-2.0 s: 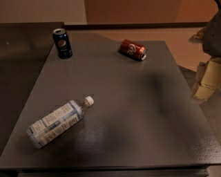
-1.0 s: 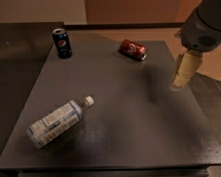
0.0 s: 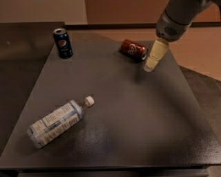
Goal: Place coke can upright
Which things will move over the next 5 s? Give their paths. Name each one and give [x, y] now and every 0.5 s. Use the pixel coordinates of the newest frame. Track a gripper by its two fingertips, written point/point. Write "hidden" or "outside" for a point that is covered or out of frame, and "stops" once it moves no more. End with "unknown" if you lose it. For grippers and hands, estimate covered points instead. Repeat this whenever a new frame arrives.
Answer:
red coke can: [134, 50] [134, 50] [134, 50] [134, 50] [134, 50] [134, 50] [134, 50] [134, 47] [133, 42] [132, 39] [135, 38]
robot gripper: [148, 69]/[160, 34] [140, 62]/[154, 34] [134, 60]/[149, 36] [130, 60]/[146, 39] [129, 60]/[145, 41] [129, 60]/[145, 43] [132, 57]/[140, 47] [133, 54]/[140, 43] [133, 50]/[138, 38] [137, 47]/[137, 35] [145, 45]/[138, 33]

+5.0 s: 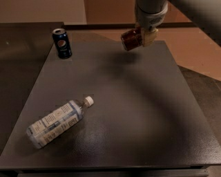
red coke can: [135, 38] [133, 45] [131, 47] [131, 46] [129, 45] [127, 44] [124, 43] [123, 45] [122, 47] [118, 48] [115, 49]
robot gripper: [145, 45]/[138, 33] [144, 49]/[133, 36] [142, 49]/[129, 37] [142, 48]/[130, 36] [140, 46]/[127, 35] [138, 43]/[123, 34] [135, 41]/[118, 34] [132, 40]/[117, 38] [128, 39]/[115, 41] [124, 41]/[110, 47] [121, 42]/[106, 50]

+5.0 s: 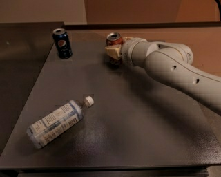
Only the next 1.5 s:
red coke can: [115, 49] [118, 51] [120, 53] [122, 54]
robot gripper: [121, 42]/[106, 50] [126, 40]/[105, 50] [131, 38]/[105, 50] [134, 37]/[104, 49]

